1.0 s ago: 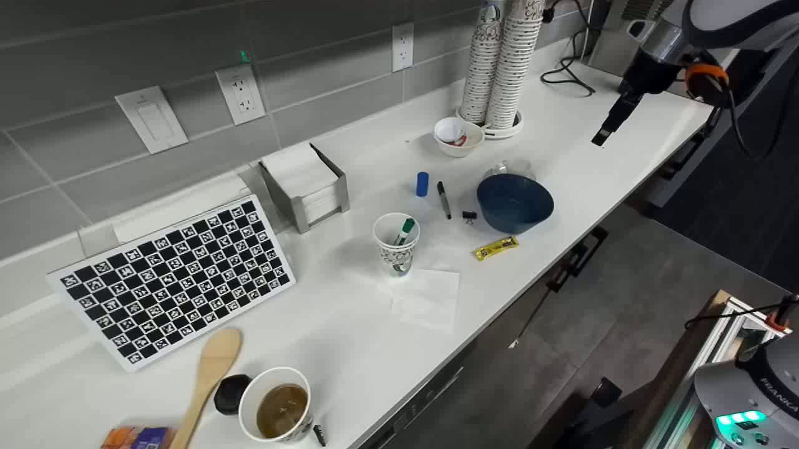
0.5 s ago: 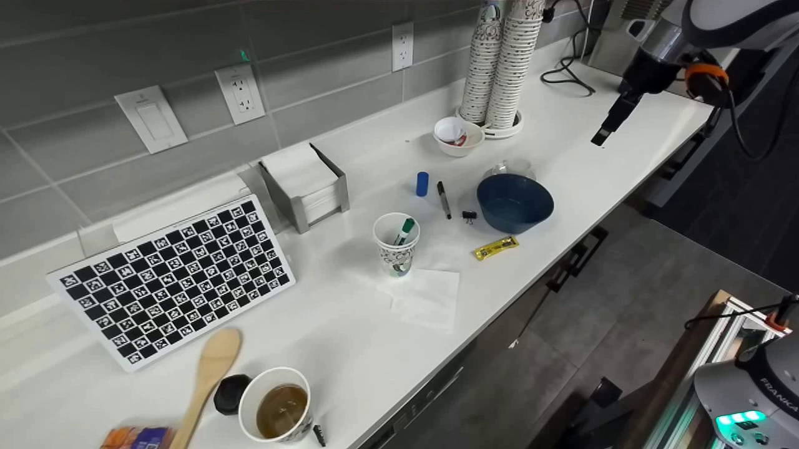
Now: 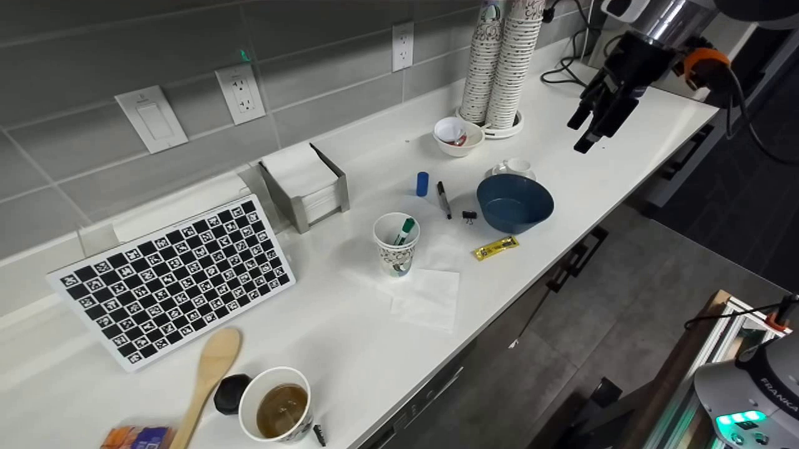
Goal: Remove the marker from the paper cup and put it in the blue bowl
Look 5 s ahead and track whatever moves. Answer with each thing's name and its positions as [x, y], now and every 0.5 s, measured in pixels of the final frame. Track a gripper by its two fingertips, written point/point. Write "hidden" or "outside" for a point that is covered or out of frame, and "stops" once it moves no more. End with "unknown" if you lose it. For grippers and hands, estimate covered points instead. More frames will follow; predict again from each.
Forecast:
gripper: [574, 127]/[579, 149] [526, 176]/[549, 215] [504, 182]/[533, 225] [433, 220]/[478, 258] [422, 217]/[464, 253] [406, 202]/[435, 230] [397, 208]/[422, 230] [401, 219]/[412, 229] stops

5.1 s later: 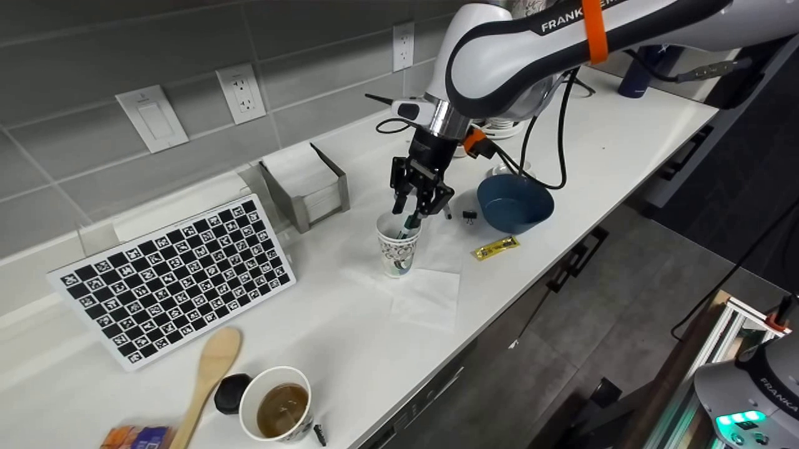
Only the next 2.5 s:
green marker: [403, 234] [406, 234] [407, 200] [407, 150] [444, 129] [489, 132]
patterned paper cup: [398, 242] [402, 245] [399, 252] [393, 262] stops
white paper napkin: [426, 298] [428, 298] [427, 303] [426, 311] stops
gripper: [399, 213]/[414, 226] [406, 220]/[418, 228] [405, 227]/[413, 232] [402, 164]/[411, 172] [466, 87]/[471, 93] [520, 140]/[523, 144]

